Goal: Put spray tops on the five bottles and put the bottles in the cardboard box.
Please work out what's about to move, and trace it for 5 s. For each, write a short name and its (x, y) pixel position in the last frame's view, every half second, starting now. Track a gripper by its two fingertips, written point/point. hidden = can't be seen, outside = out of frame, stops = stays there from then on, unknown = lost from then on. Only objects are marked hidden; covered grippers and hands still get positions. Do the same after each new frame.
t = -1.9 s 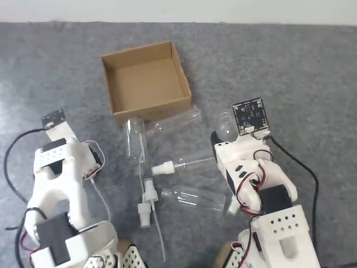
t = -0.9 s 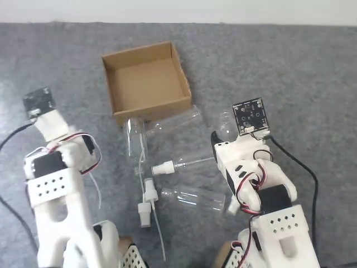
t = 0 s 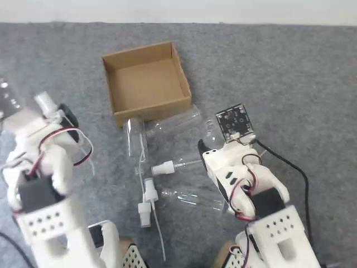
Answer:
white spray top with tube: (60, 119) (62, 108) (63, 97) (72, 99) (79, 105) (90, 110) (103, 110) (118, 113) (138, 118) (145, 121) (155, 130)
clear plastic bottle: (216, 144) (205, 148) (193, 151) (186, 155) (179, 159) (173, 164) (173, 165) (173, 165) (173, 165) (174, 165) (179, 162)
left gripper: (50, 116)/(64, 104) (51, 106)/(65, 92) (52, 97)/(66, 80) (60, 100)/(77, 82) (68, 107)/(86, 89) (79, 111)/(96, 94) (91, 107)/(108, 94) (106, 107)/(124, 97) (127, 112)/(146, 105) (134, 112)/(154, 109) (143, 118)/(165, 119)
right gripper: (201, 140)/(225, 130) (188, 143)/(211, 131) (175, 146)/(198, 132) (167, 149)/(189, 134) (159, 154)/(179, 137) (152, 159)/(170, 140) (151, 160)/(169, 141) (151, 160)/(169, 141) (152, 161)/(170, 141) (153, 161)/(171, 141) (156, 160)/(174, 139)

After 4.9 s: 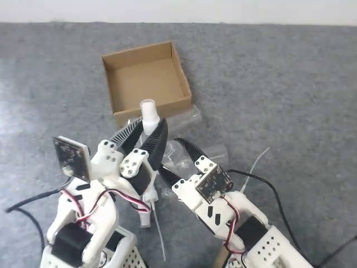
white spray top with tube: (154, 128) (158, 136) (162, 144) (170, 143) (175, 143) (171, 145) (171, 145) (181, 152) (188, 156) (190, 151) (194, 149)
clear plastic bottle: (178, 162) (179, 162) (180, 162) (184, 161) (186, 160) (180, 162) (180, 163) (183, 162) (186, 161) (188, 156) (191, 154)
left gripper: (143, 118)/(165, 118) (142, 118)/(169, 121) (140, 118)/(173, 125) (114, 112)/(147, 111) (102, 111)/(134, 105) (108, 116)/(138, 109) (128, 119)/(158, 118) (142, 124)/(171, 127) (140, 125)/(170, 130) (90, 124)/(119, 117) (73, 138)/(100, 127)
right gripper: (156, 160)/(174, 139) (156, 160)/(175, 140) (157, 160)/(175, 140) (163, 155)/(182, 138) (167, 152)/(186, 136) (162, 156)/(182, 141) (160, 157)/(181, 142) (162, 158)/(182, 141) (165, 157)/(184, 140) (169, 150)/(188, 137) (173, 147)/(192, 135)

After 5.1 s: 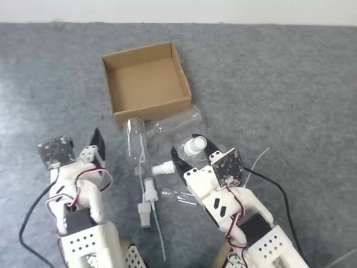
white spray top with tube: (194, 149) (194, 149) (194, 149) (194, 149) (194, 149) (194, 149) (194, 149) (195, 147) (197, 146) (196, 134) (194, 107)
clear plastic bottle: (191, 154) (191, 154) (191, 154) (191, 154) (191, 154) (191, 154) (191, 154) (192, 153) (193, 152) (193, 141) (190, 115)
left gripper: (69, 139)/(98, 127) (74, 154)/(103, 144) (75, 168)/(99, 162) (75, 171)/(98, 165) stops
right gripper: (173, 147)/(192, 135) (173, 147)/(192, 135) (173, 147)/(192, 135) (173, 147)/(192, 135) (173, 146)/(193, 134) (173, 146)/(193, 134) (173, 146)/(193, 134) (175, 145)/(195, 133) (176, 145)/(196, 133) (174, 133)/(198, 121) (168, 104)/(200, 94)

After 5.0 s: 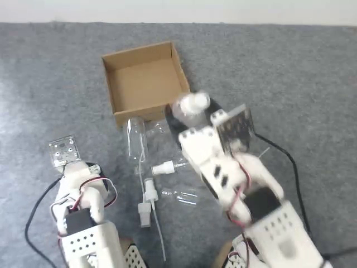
white spray top with tube: (194, 107) (179, 74) (166, 64) (174, 69) (179, 77) (183, 71) (188, 63) (174, 61) (160, 59) (148, 59) (145, 57)
clear plastic bottle: (190, 115) (177, 86) (167, 78) (174, 84) (180, 91) (183, 86) (187, 78) (174, 76) (161, 73) (151, 72) (148, 70)
cardboard box: (147, 83) (147, 83) (147, 83) (153, 85) (164, 89) (170, 91) (175, 93) stops
clear plastic bottle: (174, 122) (174, 122) (174, 122) (175, 126) (180, 141) (182, 144) stops
clear plastic bottle: (136, 145) (136, 145) (136, 145) (137, 146) (138, 149) (139, 151) stops
right gripper: (168, 104)/(200, 94) (160, 77)/(188, 70) (154, 69)/(178, 63) (164, 76)/(187, 69) (171, 87)/(193, 79) (174, 82)/(197, 76) (176, 73)/(200, 68) (163, 70)/(186, 65) (150, 67)/(173, 61) (138, 65)/(161, 59) (134, 60)/(162, 58)

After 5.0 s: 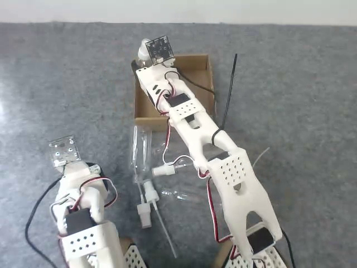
white spray top with tube: (145, 57) (150, 48) stops
right gripper: (134, 60)/(162, 58) (138, 65)/(167, 60) (141, 74)/(168, 67) (143, 83)/(169, 74) (148, 87)/(173, 77) (153, 91)/(177, 80) (160, 97)/(184, 86) (168, 105)/(194, 92) (177, 113)/(203, 99) (181, 144)/(207, 130) (183, 167)/(205, 151)

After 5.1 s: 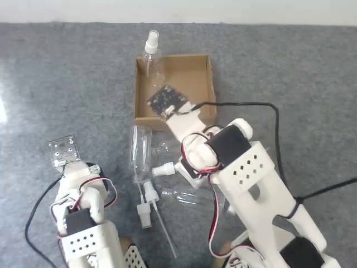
right gripper: (183, 170)/(204, 155) (180, 185)/(198, 168) (176, 200)/(192, 181) (176, 207)/(189, 188) (176, 208)/(190, 189) (182, 203)/(196, 185) (186, 201)/(200, 184) (185, 200)/(200, 184) (185, 200)/(199, 184) (185, 199)/(199, 182) (185, 197)/(200, 180)

